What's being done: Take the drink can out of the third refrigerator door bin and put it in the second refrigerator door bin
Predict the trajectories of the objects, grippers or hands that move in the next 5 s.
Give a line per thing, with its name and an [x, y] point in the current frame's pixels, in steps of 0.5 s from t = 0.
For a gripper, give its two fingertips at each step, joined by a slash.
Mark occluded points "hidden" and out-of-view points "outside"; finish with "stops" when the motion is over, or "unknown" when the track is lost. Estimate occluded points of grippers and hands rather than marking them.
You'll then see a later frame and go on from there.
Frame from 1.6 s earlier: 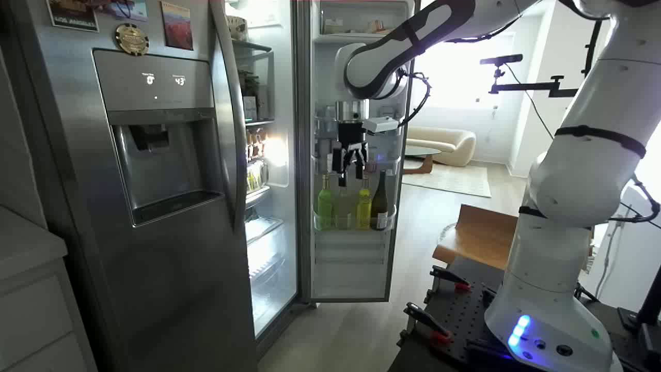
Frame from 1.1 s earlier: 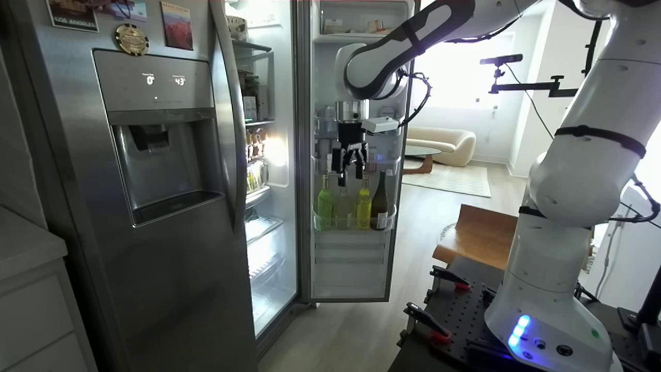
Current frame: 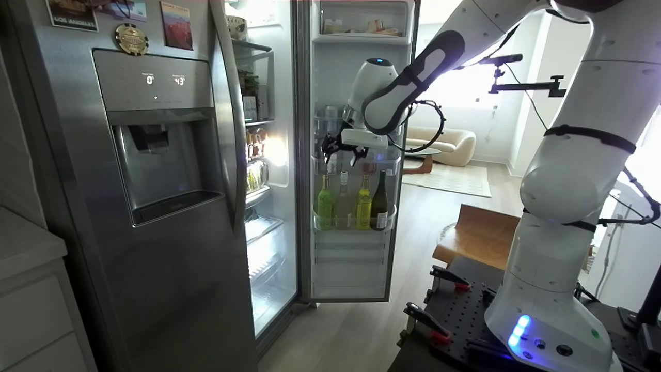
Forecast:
gripper: [351, 165]/[327, 162] [369, 146]/[346, 144] [373, 149]/[350, 148] [375, 158]/[353, 158] [378, 155]/[357, 153] [378, 156]/[358, 154] [382, 154]/[362, 152] stops

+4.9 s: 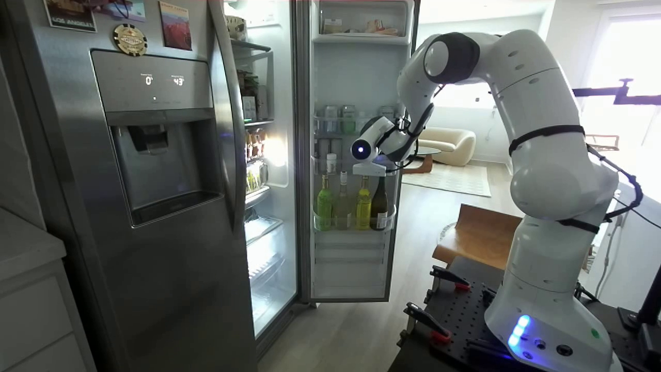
gripper: [382, 152]/[364, 152] [381, 153]/[363, 153] [381, 153]/[363, 153] [379, 153]/[365, 153] [378, 153]/[365, 153] [372, 152]/[359, 152] [367, 149]/[354, 148] [378, 148]/[364, 147] [377, 145]/[363, 145] [374, 145]/[360, 145] [370, 145]/[355, 146]

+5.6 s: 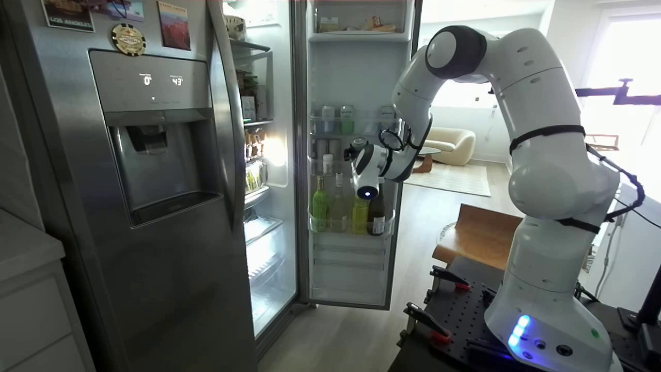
orange and silver drink can: [358, 151] [350, 139] [360, 127] [377, 122] hidden hidden hidden hidden hidden hidden hidden
gripper: [367, 144]/[352, 147] [357, 133]/[342, 136] [370, 121]/[354, 123] [387, 116]/[372, 117] [389, 102]/[373, 101] [392, 90]/[377, 87] [388, 90]/[374, 87] [383, 98]/[369, 95] [377, 104]/[363, 101] [373, 107]/[359, 105] [375, 103]/[359, 99]

